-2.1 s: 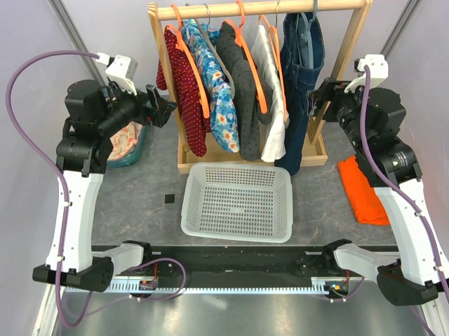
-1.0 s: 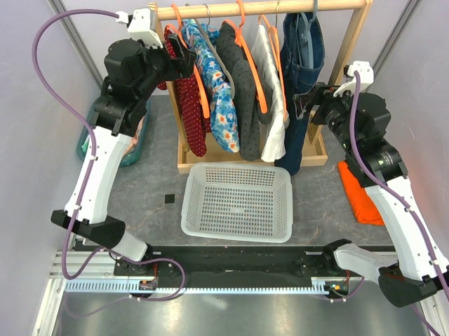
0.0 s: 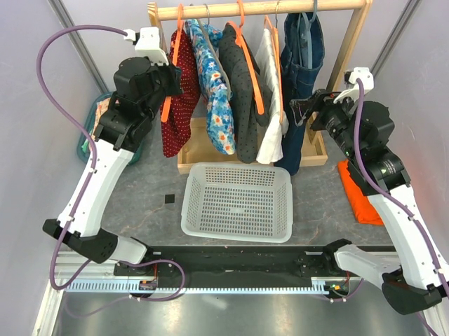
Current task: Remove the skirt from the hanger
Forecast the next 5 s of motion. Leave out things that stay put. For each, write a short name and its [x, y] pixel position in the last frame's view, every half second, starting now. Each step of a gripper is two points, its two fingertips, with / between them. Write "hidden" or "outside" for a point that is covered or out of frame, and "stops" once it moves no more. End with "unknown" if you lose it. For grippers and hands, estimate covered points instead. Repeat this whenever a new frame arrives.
red polka-dot skirt: [180, 94] [177, 93] [174, 95] [174, 120] [183, 130] [184, 122] [190, 134] [217, 133] [321, 195] [246, 181] [248, 183]
orange plastic hanger: [174, 64] [172, 63] [169, 67] [162, 104] [170, 112] [168, 100] [167, 116] [168, 115] [156, 109] [153, 101] [170, 86]
blue floral skirt: [213, 85] [213, 85] [212, 84] [210, 84] [208, 77] [209, 80] [209, 80] [209, 81] stops
robot's left gripper: [178, 69]/[179, 69] [181, 56]/[182, 56] [172, 69]/[174, 69] [157, 124]/[158, 125] [158, 134]/[159, 134] [150, 132]/[151, 133] [155, 141]/[156, 142] [159, 137]/[160, 137] [153, 133]/[154, 133] [155, 117]/[156, 117] [170, 92]/[171, 92]
robot's right gripper: [292, 101]/[313, 101] [292, 105]/[311, 104] [290, 108]/[308, 107] [260, 113]/[274, 109] [197, 156]/[208, 146] [176, 162]/[187, 153] [192, 149]/[192, 149] [253, 130]/[253, 130] [292, 122]/[292, 122] [240, 141]/[240, 141] [238, 151]/[238, 151]

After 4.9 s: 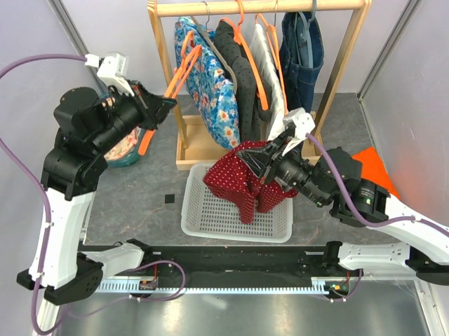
red polka-dot skirt: [248, 179] [246, 196] [237, 201] stops
orange plastic hanger: [173, 90] [163, 76] [163, 63] [161, 57] [164, 55] [166, 52] [169, 55] [176, 56] [183, 54] stops
robot's left gripper: [173, 99]/[174, 99] [163, 80]/[163, 80] [162, 65]/[163, 64] [160, 56]/[161, 56] [166, 57]/[166, 57] [168, 56]/[169, 56] [170, 61]/[172, 60] [149, 61]/[167, 53] [151, 29]/[169, 28] [186, 34]/[204, 34] [215, 36]/[233, 39]
robot's right gripper: [237, 149]/[237, 149] [234, 159]/[234, 159] [225, 178]/[225, 178] [222, 181]/[222, 181] [230, 186]/[230, 186] [231, 188]/[231, 188] [230, 187]/[230, 187] [230, 195]/[251, 189] [227, 183]/[251, 177] [240, 188]/[243, 187] [244, 213]/[248, 212]

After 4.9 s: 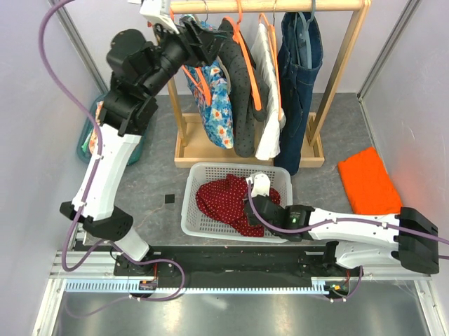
orange plastic hanger: [182, 55] [181, 55] [180, 55] [180, 55] [179, 55] [177, 56] [172, 56] [173, 57] [176, 56] stops
robot's left gripper: [208, 31]/[227, 33] [209, 49]/[232, 51] [204, 66]/[225, 68] [179, 65]/[201, 67] [183, 65]/[206, 69] [208, 73]/[226, 81] [187, 94]/[203, 97] [182, 67]/[200, 71] [210, 44]/[229, 45] [219, 56]/[238, 58] [204, 64]/[224, 66]
robot's right gripper: [246, 210]/[247, 210] [234, 215]/[257, 208] [236, 211]/[259, 204] [235, 207]/[258, 200] [234, 206]/[257, 199] [234, 206]/[257, 199] [237, 205]/[260, 199] [237, 206]/[260, 200] [230, 212]/[253, 204] [231, 210]/[253, 202] [232, 209]/[255, 202]

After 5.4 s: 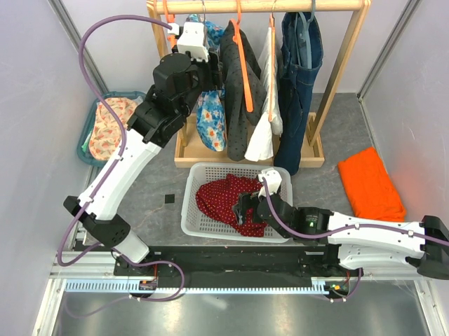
blue floral skirt: [210, 84] [209, 79] [209, 76] [210, 78] [210, 78] [208, 77] [199, 85] [180, 100] [177, 120] [178, 135] [251, 144]
grey hanger with metal hook: [209, 53] [212, 53] [213, 53] [214, 53] [215, 52] [212, 49] [199, 53] [177, 64] [173, 89] [174, 107] [180, 111]
robot's left gripper: [201, 63]/[221, 65] [212, 63]/[225, 65] [210, 65]/[211, 65] [205, 55]/[223, 56] [215, 59]/[216, 59] [215, 51]/[215, 51] [193, 66]/[193, 66] [157, 98]/[157, 98] [145, 125]/[145, 125] [151, 134]/[151, 134] [158, 137]/[158, 137]
robot's right gripper: [233, 207]/[256, 200] [233, 208]/[256, 201] [234, 208]/[257, 201] [234, 208]/[256, 201] [235, 206]/[258, 199] [236, 205]/[258, 199] [236, 205]/[259, 198] [220, 187]/[243, 177] [164, 185]/[190, 159] [161, 186]/[183, 162] [209, 156]/[209, 156]

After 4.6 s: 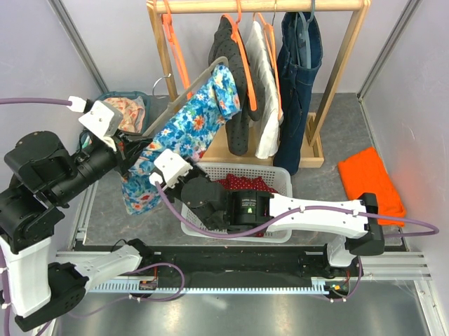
blue floral skirt: [180, 137] [281, 147] [348, 150] [222, 194] [259, 206] [247, 200] [239, 201] [236, 208] [232, 214] stops
grey hanger with metal hook: [175, 111] [181, 112] [185, 112] [174, 119] [173, 118] [174, 115] [174, 111] [173, 104] [171, 101] [180, 78] [181, 83]
robot's left gripper: [153, 135]/[153, 135] [160, 136]/[160, 136] [162, 133]/[162, 133] [151, 142]/[151, 142] [152, 141]/[152, 141] [152, 139]/[152, 139] [151, 136]/[151, 136] [154, 126]/[154, 126] [153, 123]/[153, 123] [159, 110]/[159, 110] [165, 105]/[165, 105]
robot's right gripper: [170, 173]/[180, 162] [265, 135]/[265, 135] [350, 86]/[350, 86] [260, 134]/[260, 134] [272, 144]/[272, 144] [262, 142]/[262, 142] [247, 178]/[247, 178] [243, 227]/[244, 226] [218, 209]/[242, 199] [238, 202]/[240, 201] [241, 213]/[241, 213]

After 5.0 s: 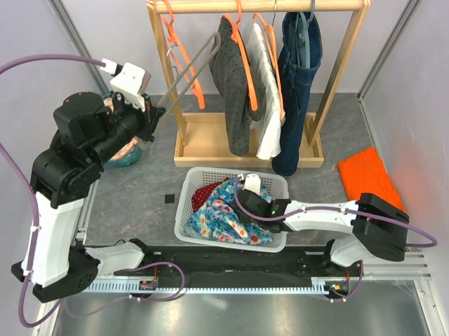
orange plastic hanger: [180, 55] [176, 54] [173, 52] stops
blue floral skirt: [231, 214] [226, 212] [228, 207] [229, 206] [229, 206] [229, 206] [233, 206] stops
grey hanger with metal hook: [181, 84] [159, 103] [144, 99] [193, 75] [201, 61] [194, 57] [196, 47] [198, 44] [203, 46] [201, 49] [201, 49]
white plastic basket: [232, 209] [228, 207] [230, 203] [230, 202] [230, 202] [230, 202] [234, 202] [236, 203] stops
robot's left gripper: [163, 107]/[163, 107] [145, 123]/[145, 123] [129, 124]/[129, 124] [178, 94]/[178, 94] [193, 77]/[193, 77] [181, 80]/[181, 80] [190, 57]/[190, 57] [193, 54]/[193, 54] [182, 55]/[201, 60] [175, 31]/[208, 39] [232, 45]/[263, 56]
robot's right gripper: [240, 213]/[240, 213] [236, 209]/[236, 209] [232, 204]/[247, 202] [236, 202]/[253, 200] [246, 203]/[264, 201] [247, 202]/[264, 200] [250, 204]/[267, 203] [251, 205]/[268, 204] [252, 203]/[270, 202] [252, 202]/[271, 202] [252, 199]/[272, 199]

